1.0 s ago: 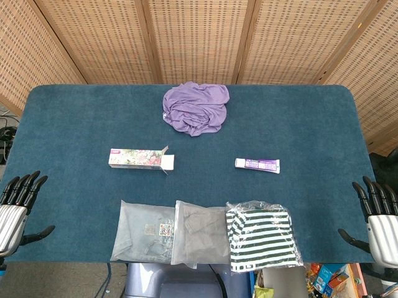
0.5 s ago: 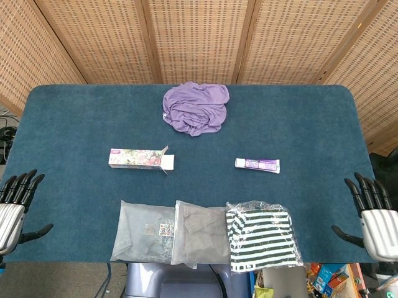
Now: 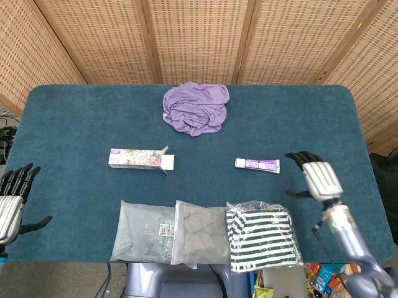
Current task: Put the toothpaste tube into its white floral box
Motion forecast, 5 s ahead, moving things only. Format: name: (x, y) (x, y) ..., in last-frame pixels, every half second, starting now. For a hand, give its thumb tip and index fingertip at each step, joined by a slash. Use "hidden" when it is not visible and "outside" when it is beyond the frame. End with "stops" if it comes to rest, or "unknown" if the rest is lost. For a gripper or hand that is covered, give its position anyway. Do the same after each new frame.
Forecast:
purple toothpaste tube: (257, 165) (257, 165) (257, 165) (257, 167) (259, 168) (274, 170) (286, 172) (293, 172) (294, 173) (288, 167) (279, 164)
white floral box: (140, 159) (140, 159) (140, 159) (140, 159) (140, 159) (140, 159) (140, 159) (142, 159) (151, 157) (157, 162) (158, 171)
left robot hand: (52, 217)/(40, 168) (51, 211)/(38, 163) (50, 210)/(37, 161) (51, 208)/(39, 160) (59, 201)/(51, 154) (86, 179)/(90, 135) (119, 173)/(132, 135) (132, 172)/(144, 139) (143, 169)/(149, 144) (150, 175)/(156, 150) (147, 181)/(156, 158)
right robot hand: (286, 192)/(286, 155) (264, 181)/(262, 153) (257, 178)/(256, 153) (256, 175)/(257, 159) (260, 175)/(259, 160) (275, 178)/(274, 162) (286, 178)/(286, 163) (293, 178)/(294, 163) (294, 180)/(294, 164) (290, 174)/(287, 157) (283, 172)/(275, 152)

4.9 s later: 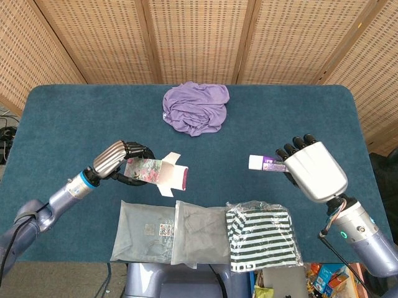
purple toothpaste tube: (281, 165) (269, 160) (245, 156) (233, 150) (237, 148) (231, 152) (232, 148) hidden hidden hidden hidden
white floral box: (156, 173) (164, 166) (176, 156) (185, 156) (189, 155) (194, 154) (196, 153) (199, 154) (189, 148) (160, 163) (159, 169)
left robot hand: (146, 183)/(154, 159) (155, 177)/(162, 153) (168, 168)/(175, 144) (177, 168)/(184, 143) (180, 167)/(186, 142) (185, 167)/(192, 142) (188, 166)/(196, 141) (194, 167)/(197, 140) (181, 163)/(188, 137) (152, 173)/(161, 151) (146, 170)/(155, 141)
right robot hand: (285, 173)/(278, 153) (274, 169)/(263, 149) (241, 165)/(230, 147) (226, 159)/(217, 144) (227, 158)/(219, 142) (219, 161)/(211, 147) (218, 160)/(210, 146) (212, 158)/(192, 114) (247, 137)/(226, 97) (307, 145)/(292, 101) (307, 161)/(299, 116)

